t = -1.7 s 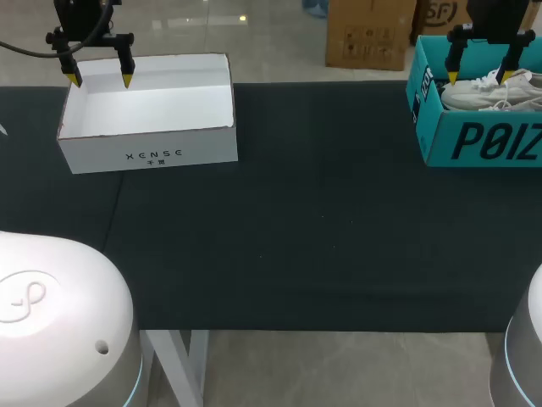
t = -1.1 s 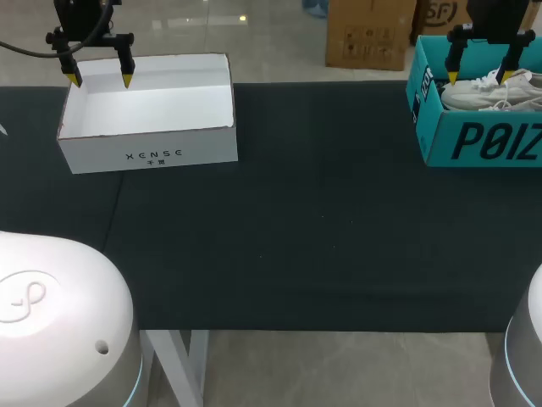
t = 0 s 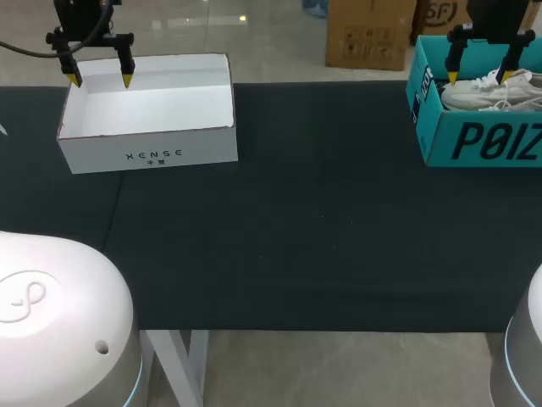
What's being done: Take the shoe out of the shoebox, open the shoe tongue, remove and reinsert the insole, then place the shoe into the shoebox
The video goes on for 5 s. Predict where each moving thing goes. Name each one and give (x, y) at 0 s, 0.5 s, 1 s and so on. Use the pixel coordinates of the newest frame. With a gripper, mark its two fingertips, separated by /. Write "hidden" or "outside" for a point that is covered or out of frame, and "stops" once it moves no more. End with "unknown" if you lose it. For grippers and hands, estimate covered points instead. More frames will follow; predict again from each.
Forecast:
robot's right gripper: (453, 84)/(495, 83) (453, 84)/(495, 83) (453, 84)/(495, 83) (453, 84)/(495, 83) (453, 84)/(495, 83) (472, 82)/(515, 81) (491, 76)/(533, 77) (491, 76)/(533, 77) (491, 76)/(533, 77) (492, 75)/(534, 77) (529, 85)/outside

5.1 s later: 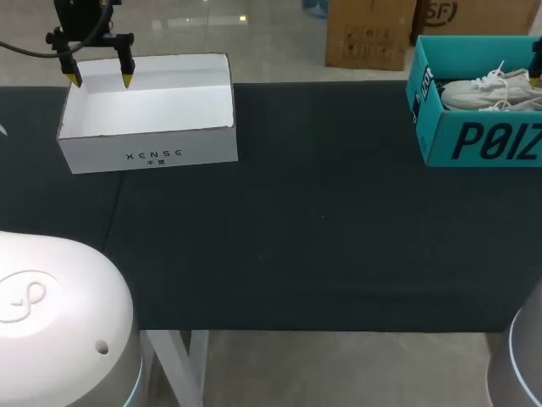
white sneaker: (511, 124) (511, 124) (511, 124) (511, 124) (512, 118) (514, 103) (515, 85) (507, 92) (481, 129) (434, 191) (395, 205)
robot's right gripper: (534, 87)/outside outside outside outside outside outside outside outside outside (510, 173)/(516, 172) (470, 182)/(475, 181)

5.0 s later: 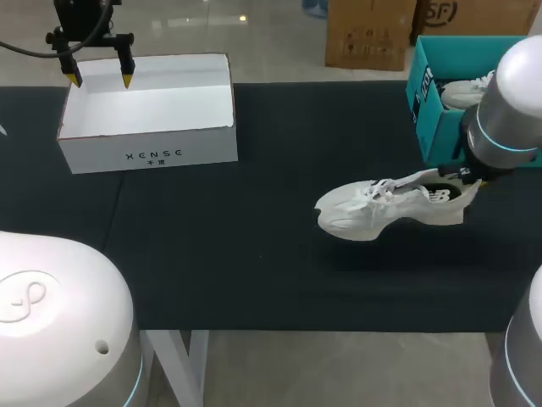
white sneaker: (395, 205) (375, 194) (369, 202) (362, 209) stops
robot's right gripper: (470, 182)/(475, 181) (446, 179)/(451, 178) (434, 187)/(439, 187) (423, 197)/(434, 197) (411, 186)/(452, 184) (433, 195)/(472, 180) (452, 196)/(473, 170) (493, 198)/(491, 167) (496, 199)/(493, 168) (491, 198)/(487, 168) (497, 208)/(490, 179)

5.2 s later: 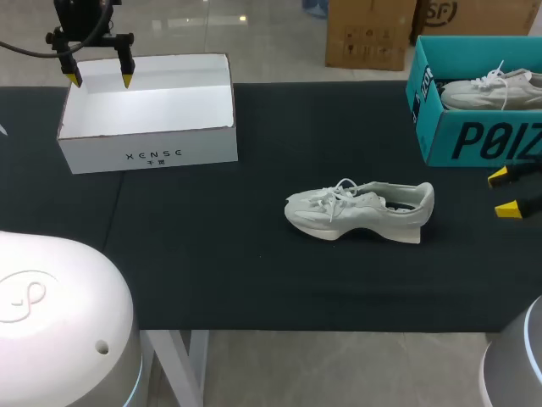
robot's right gripper: (496, 212)/(489, 185) (487, 222)/(481, 199) (476, 234)/(469, 203) (460, 229)/(458, 198) (437, 230)/(437, 199) (425, 233)/(425, 203) (416, 237)/(414, 207) (410, 237)/(408, 207) (409, 238)/(406, 207) stops

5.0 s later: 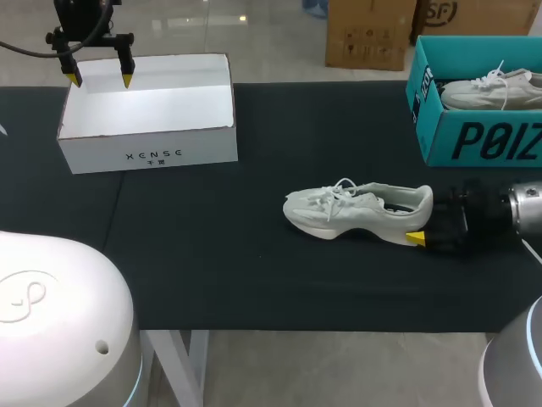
robot's left gripper: (84, 86)/(126, 85) (145, 95)/(187, 96) (236, 127)/(278, 131) (240, 126)/(283, 130) (291, 161)/(335, 168) (329, 171)/(371, 182) (351, 187)/(390, 202) (348, 191)/(383, 206) (356, 192)/(365, 196) (347, 174)/(349, 175) (321, 178)/(341, 183)

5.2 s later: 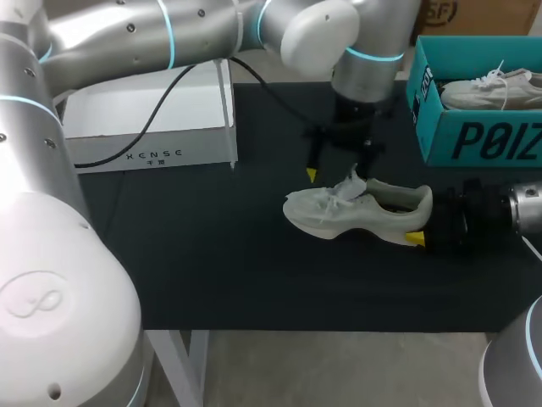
robot's left gripper: (317, 180)/(350, 186) (334, 184)/(343, 186) (322, 191)/(323, 192) (313, 178)/(338, 182) (328, 141)/(367, 163) (331, 141)/(366, 168) (369, 146)/(393, 182) (382, 168)/(391, 187) (380, 195)/(380, 195) (372, 209)/(372, 209) (369, 209)/(373, 220)

